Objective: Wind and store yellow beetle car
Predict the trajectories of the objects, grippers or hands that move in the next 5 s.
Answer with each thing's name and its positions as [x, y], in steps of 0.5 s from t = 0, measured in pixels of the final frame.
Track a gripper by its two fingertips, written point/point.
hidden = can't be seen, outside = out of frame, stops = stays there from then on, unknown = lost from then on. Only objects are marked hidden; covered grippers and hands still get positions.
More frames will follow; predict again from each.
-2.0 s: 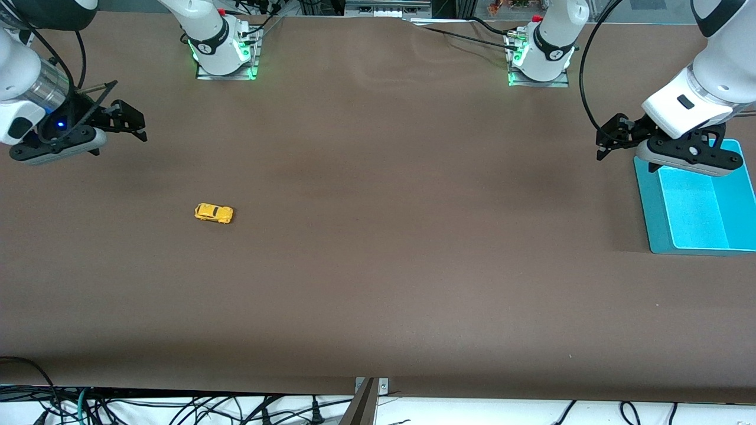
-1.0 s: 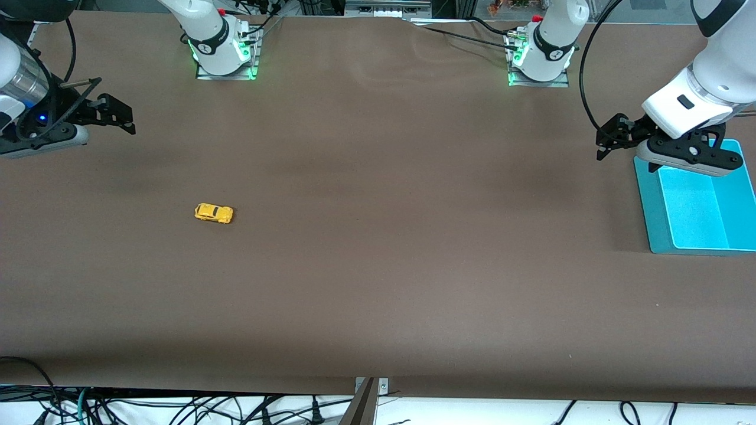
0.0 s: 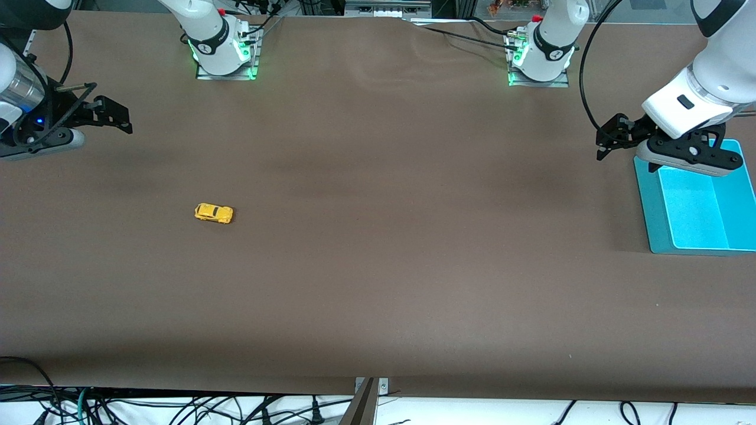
yellow toy beetle car: [214, 214] [214, 214] [214, 214] [214, 214] [214, 214] [214, 214] [215, 214] [223, 213] [230, 212] [221, 212] [196, 214]
robot's right gripper: [85, 139]/[129, 130] [94, 144]/[136, 135] [126, 162]/[161, 145] [163, 188]/[185, 161] [194, 206]/[207, 178] [203, 218]/[212, 190] [209, 220]/[215, 200] [220, 219]/[223, 206] [227, 217]/[228, 205] [223, 219]/[223, 206] [187, 221]/[189, 209]

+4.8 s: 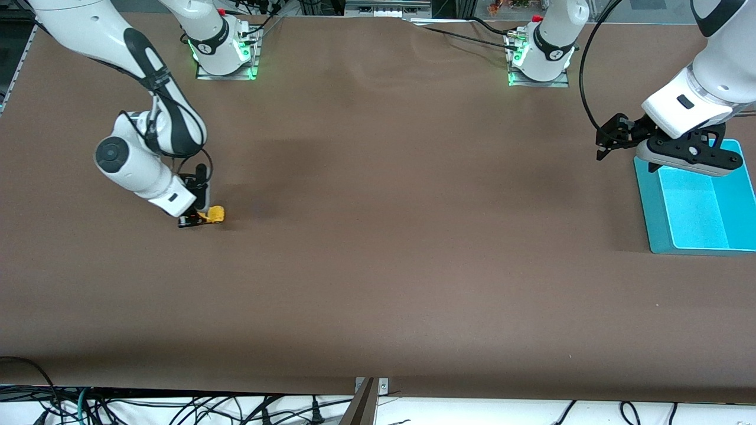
yellow toy beetle car: [206, 214] [175, 214] [173, 214] [216, 213] [321, 211] [436, 209] [508, 207] [544, 207] [553, 207] stops
robot's left gripper: [600, 156]/[647, 167] [599, 155]/[646, 166] [598, 155]/[645, 166] [597, 154]/[644, 166] [597, 154]/[644, 166] [598, 154]/[645, 166] [600, 154]/[647, 166] [598, 147]/[644, 158] [593, 132]/[630, 156] [589, 140]/[614, 171] [574, 174]/[582, 207]
robot's right gripper: [201, 221]/[202, 208] [166, 220]/[168, 207] [168, 221]/[170, 207] [166, 236]/[169, 206] [133, 234]/[144, 200] [87, 186]/[121, 154] [85, 153]/[129, 136] [81, 143]/[127, 133] [79, 136]/[125, 128] [67, 125]/[114, 117] [70, 127]/[117, 119]

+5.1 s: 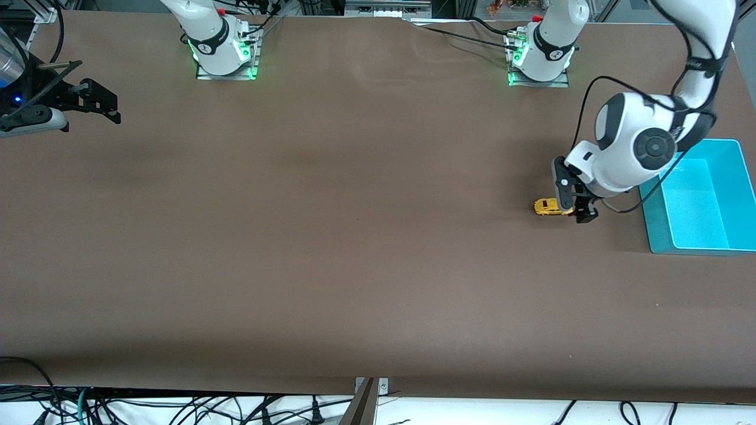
yellow toy beetle car: [553, 207] [553, 207] [553, 207] [554, 207] [599, 200] [657, 191] [693, 180] [683, 194] stops
robot's left gripper: [568, 182]/[574, 214] [561, 193]/[561, 222] [553, 196]/[554, 223] [554, 204]/[554, 219] [582, 195]/[582, 212] [660, 182]/[662, 200] [694, 170]/[697, 187] [680, 187]/[684, 203] [675, 190]/[679, 205] [682, 187]/[689, 213] [722, 180]/[730, 214]

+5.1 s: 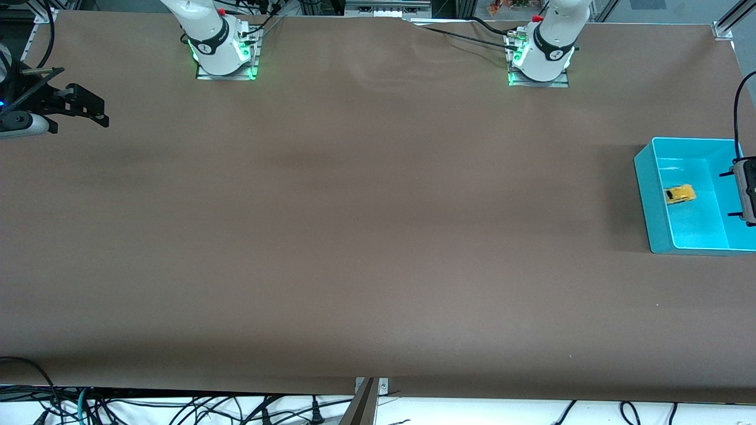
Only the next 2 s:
robot's left gripper: [724, 177]/[732, 213] [676, 171]/[691, 208] [621, 152]/[650, 183] [593, 151]/[631, 176] [597, 156]/[643, 172]

